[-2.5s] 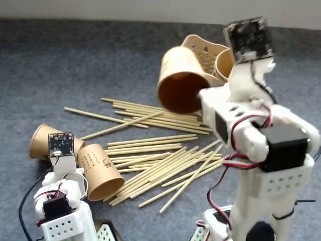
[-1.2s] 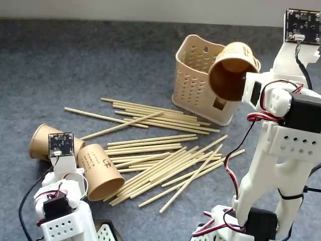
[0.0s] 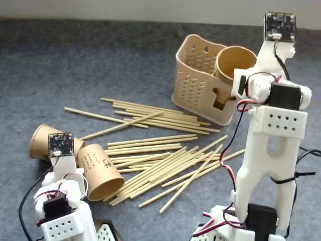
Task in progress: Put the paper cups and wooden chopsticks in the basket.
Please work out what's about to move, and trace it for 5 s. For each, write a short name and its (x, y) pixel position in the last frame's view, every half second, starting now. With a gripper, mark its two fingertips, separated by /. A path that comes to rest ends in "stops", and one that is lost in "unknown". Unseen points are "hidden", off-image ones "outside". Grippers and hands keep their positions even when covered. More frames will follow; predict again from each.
brown paper cup: (235, 69) (234, 70) (233, 71) (234, 69) (236, 67) (234, 69) (232, 71) (226, 75) (219, 81) (214, 86) (212, 82)
beige plastic basket: (213, 80) (213, 80) (213, 80) (214, 79) (215, 78) (214, 79) (213, 81) (206, 83) (199, 85) (194, 86) (191, 84)
brown paper cup: (229, 76) (229, 76) (229, 76) (231, 75) (232, 73) (231, 75) (229, 77) (224, 80) (218, 85) (213, 88) (211, 85)
right gripper: (249, 76)/(259, 76) (245, 78)/(255, 78) (241, 80)/(251, 80) (245, 76)/(256, 76) (250, 72)/(262, 73) (251, 69)/(265, 71) (245, 72)/(261, 74) (240, 78)/(253, 80) (235, 83)/(247, 85) (231, 87)/(242, 87) (226, 85)/(238, 85)

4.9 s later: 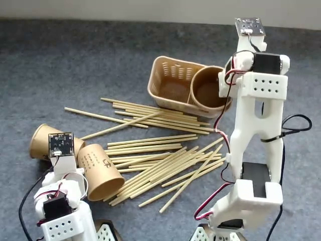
brown paper cup: (211, 89) (215, 68) (216, 64) stops
beige plastic basket: (190, 87) (194, 78) stops
brown paper cup: (210, 91) (213, 74) (214, 71) stops
right gripper: (227, 89)/(238, 89) (226, 68)/(242, 68) (226, 57)/(243, 58) (229, 79)/(245, 79) (230, 114)/(243, 114) (217, 133)/(224, 134) (217, 143)/(224, 143) (217, 153)/(224, 152) (217, 161)/(224, 160) (216, 162)/(223, 161) (215, 163)/(222, 162)

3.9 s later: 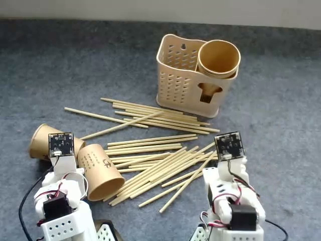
brown paper cup: (100, 173) (100, 173) (100, 173) (100, 173) (100, 173) (100, 173) (100, 173) (98, 168) (95, 159) (95, 151) (100, 146)
brown paper cup: (56, 146) (56, 146) (56, 146) (56, 146) (56, 146) hidden (56, 146) (57, 140) (58, 129) (57, 122) (54, 125)
left gripper: (64, 170)/(71, 169) (62, 169)/(68, 169) (59, 169)/(66, 169) (56, 168)/(64, 168) (43, 153)/(51, 154) (60, 164)/(68, 169) (87, 177)/(96, 189) (81, 173)/(92, 184) (76, 164)/(87, 172) (79, 160)/(86, 165) (82, 152)/(88, 155)

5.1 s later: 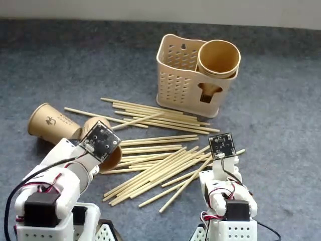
brown paper cup: (101, 145) (126, 124) (152, 103) (177, 86) (201, 73) (225, 61) (222, 55) (213, 52) (212, 51) (216, 54) (225, 56)
left gripper: (82, 151)/(89, 153) (104, 127)/(111, 130) (127, 104)/(134, 108) (151, 86)/(158, 90) (177, 76)/(185, 80) (204, 65)/(212, 69) (196, 52)/(203, 55) (186, 47)/(193, 49) (185, 47)/(193, 49) (194, 42)/(212, 47) (207, 38)/(227, 46)

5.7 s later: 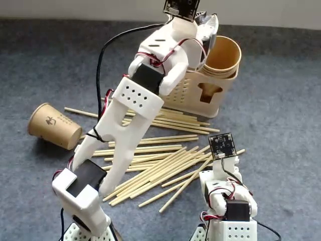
brown paper cup: (54, 126) (54, 126) (54, 126) (54, 126) (54, 126) (55, 129) (57, 136) (53, 128) (68, 100) (106, 70) (161, 42)
left gripper: (202, 15)/(215, 16) (194, 42)/(202, 46) (84, 73)/(106, 77) (28, 112)/(54, 110) (34, 117)/(59, 113) (40, 119)/(63, 116) (61, 120)/(73, 127) (64, 110)/(71, 113) (84, 95)/(91, 99) (119, 71)/(126, 75) (170, 57)/(176, 63)

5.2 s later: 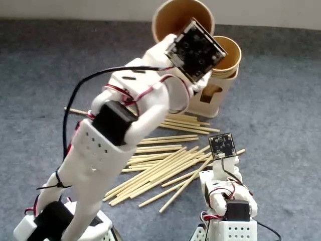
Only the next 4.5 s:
brown paper cup: (183, 31) (212, 37) (219, 48) (218, 56) stops
left gripper: (191, 52)/(196, 58) (218, 46)/(225, 53) (223, 52)/(234, 60) (223, 48)/(246, 56) (219, 60)/(231, 69) (189, 78)/(201, 87) (153, 98)/(167, 106) (129, 119)/(141, 126) (124, 128)/(134, 134) (123, 125)/(134, 132)

